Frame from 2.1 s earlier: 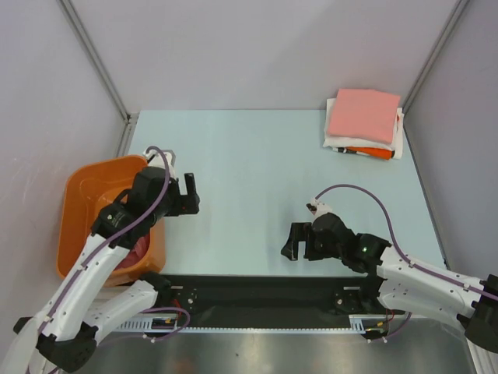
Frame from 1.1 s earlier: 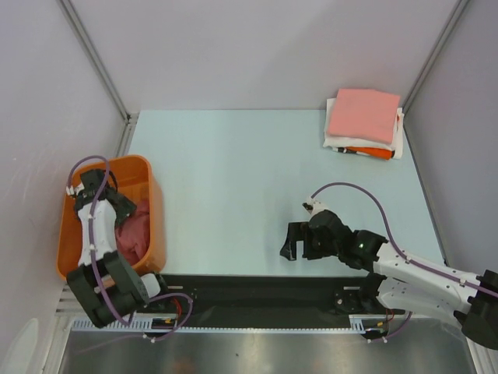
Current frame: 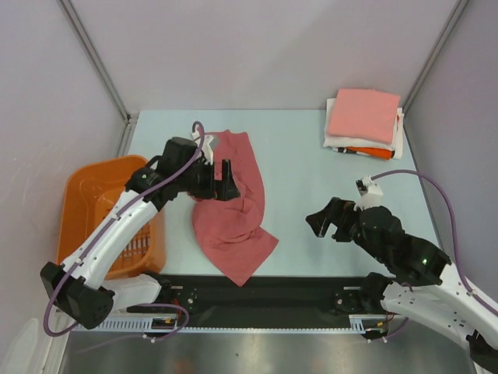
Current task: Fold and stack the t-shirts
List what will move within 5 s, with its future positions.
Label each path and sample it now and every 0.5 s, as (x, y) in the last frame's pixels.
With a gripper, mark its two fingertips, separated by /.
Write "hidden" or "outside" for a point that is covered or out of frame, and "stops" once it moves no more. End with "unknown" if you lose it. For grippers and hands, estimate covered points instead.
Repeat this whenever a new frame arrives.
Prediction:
red t-shirt: (230, 203) (230, 203) (228, 202) (233, 199) (251, 195) (256, 194) (256, 194) (257, 193) (264, 187) (269, 190) (268, 190)
robot's left gripper: (215, 190)/(239, 193) (195, 192)/(222, 194) (173, 202)/(200, 200) (171, 203)/(198, 201) (172, 204)/(199, 202) (173, 204)/(200, 201) (174, 205)/(201, 203) (172, 204)/(199, 202) (182, 205)/(208, 201) (187, 192)/(209, 184) (196, 183)/(205, 179)
robot's right gripper: (307, 217)/(331, 219) (263, 256)/(289, 255) (236, 268)/(252, 266) (272, 228)/(272, 228) (330, 211)/(349, 225) (272, 242)/(293, 244) (267, 241)/(278, 241) (285, 237)/(285, 237) (344, 211)/(344, 211) (347, 214)/(347, 214) (342, 212)/(342, 212)

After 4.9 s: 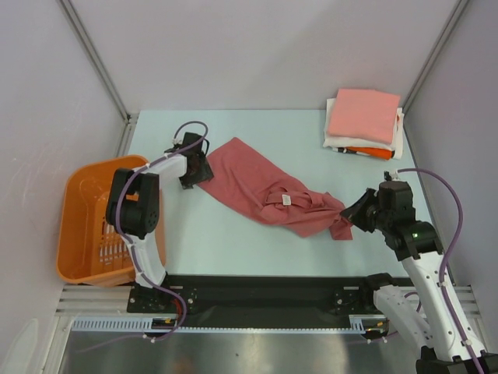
red t-shirt: (268, 190) (268, 188) (261, 163) (286, 179) (304, 201) (272, 216) (264, 209) stops
robot's left gripper: (193, 187)/(208, 180) (199, 179)/(199, 179) (166, 91)/(166, 91) (148, 100)/(148, 100) (133, 111)/(133, 111) (193, 125)/(193, 125) (184, 158)/(197, 149) (178, 179)/(196, 171) (170, 201)/(191, 196) stops
robot's right gripper: (342, 213)/(342, 213) (342, 205)/(342, 205) (383, 120)/(383, 120) (462, 118)/(462, 118) outside (354, 79)/(354, 79) (313, 121)/(333, 124) (298, 135)/(314, 141) (283, 148)/(298, 155) (273, 123)/(289, 131) (255, 130)/(275, 134)

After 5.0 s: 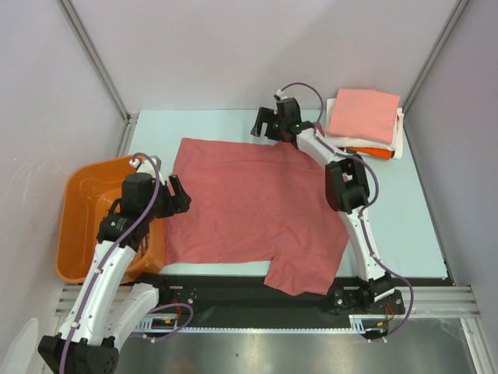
red t-shirt: (264, 206) (264, 206) (264, 206) (265, 206) (265, 206) (265, 206) (265, 206) (265, 206) (266, 205) (271, 197) (273, 186)
orange plastic basket: (111, 221) (111, 221) (111, 221) (111, 221) (111, 221) (96, 219) (97, 221) stops
robot's left gripper: (167, 203)/(189, 198) (168, 203)/(190, 198) (195, 216)/(213, 211) (199, 217)/(216, 211) (184, 233)/(202, 223) (172, 242)/(188, 228) (178, 246)/(194, 233) (185, 252)/(192, 246) (193, 238)/(193, 238) (195, 222)/(195, 222) (186, 215)/(204, 207)
robot's right gripper: (254, 132)/(273, 135) (292, 152)/(317, 159) (310, 215)/(330, 228) (331, 194)/(347, 211) (342, 181)/(361, 196) (323, 192)/(346, 204) (324, 197)/(347, 210) (329, 214)/(350, 229) (331, 235)/(346, 248) (338, 239)/(338, 239) (342, 197)/(355, 206)

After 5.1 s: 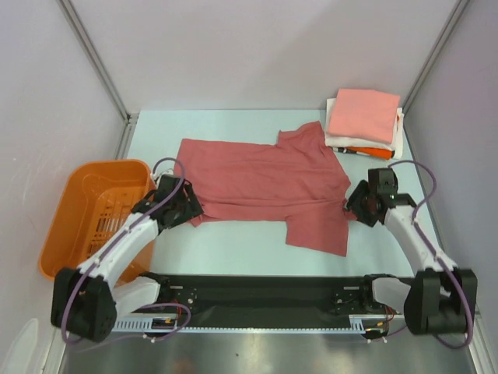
red t-shirt: (273, 184) (273, 184) (273, 184) (273, 184) (272, 184) (269, 192) (267, 198) (267, 192) (266, 184) stops
robot's left gripper: (182, 220)/(200, 211) (186, 235)/(199, 228) (194, 223)/(197, 221) (194, 221)/(194, 221) (192, 215)/(192, 215) (182, 218)/(182, 218) (174, 235)/(174, 235) (173, 211)/(173, 211) (174, 199)/(174, 199) (172, 190)/(188, 180) (184, 225)/(201, 215)
robot's right gripper: (345, 209)/(358, 218) (341, 233)/(353, 242) (340, 232)/(352, 242) (339, 237)/(348, 244) (343, 239)/(343, 239) (356, 232)/(356, 232) (357, 241)/(357, 241) (346, 198)/(346, 198) (339, 171)/(339, 171) (344, 170)/(357, 179) (343, 217)/(354, 227)

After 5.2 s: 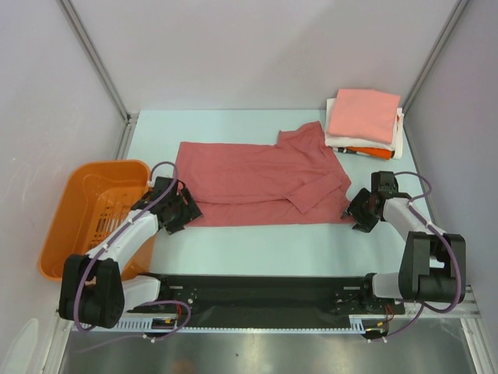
red t-shirt: (266, 182) (267, 181) (269, 175) (273, 178) (274, 192) (274, 195) (274, 195) (274, 195) (272, 195) stops
robot's left gripper: (184, 227)/(201, 216) (178, 229)/(194, 218) (186, 206)/(186, 206) (186, 218)/(186, 218) (189, 223)/(193, 220) (180, 198)/(197, 187) (184, 155)/(201, 148) (178, 160)/(192, 154) (185, 154)/(185, 154) (177, 157)/(177, 157) (177, 157)/(177, 157)
robot's right gripper: (343, 216)/(354, 226) (343, 210)/(354, 221) (353, 191)/(353, 191) (358, 227)/(358, 227) (362, 215)/(370, 224) (355, 207)/(371, 224) (346, 204)/(364, 219) (335, 205)/(354, 219) (321, 174)/(342, 186) (288, 127)/(306, 132) (298, 122)/(315, 126)

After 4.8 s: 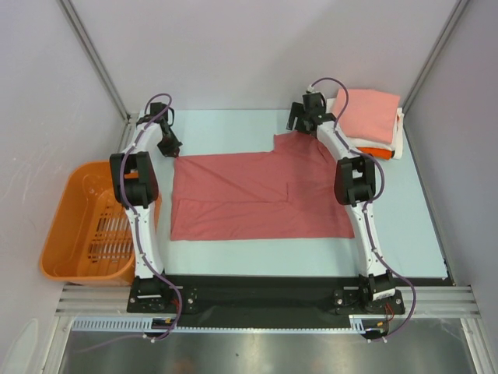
red t-shirt: (269, 194) (269, 194) (270, 194) (270, 195) (269, 206) (269, 206) (269, 206) (269, 206) (269, 206) (260, 199) (247, 192)
robot's left gripper: (177, 157)/(177, 157) (177, 157)/(177, 157) (177, 156)/(177, 156) (176, 159)/(176, 159) (177, 184)/(177, 184) (174, 185)/(178, 183) (170, 182)/(183, 174) (174, 184)/(188, 177) (192, 187)/(207, 183) (207, 223)/(222, 222) (199, 218)/(215, 217)
robot's right gripper: (291, 127)/(309, 131) (301, 123)/(315, 126) (306, 126)/(306, 126) (316, 120)/(316, 120) (330, 161)/(330, 161) (337, 193)/(343, 196) (345, 193)/(365, 204) (333, 186)/(351, 194) (336, 191)/(341, 194) (317, 171)/(317, 171) (268, 137)/(268, 137)

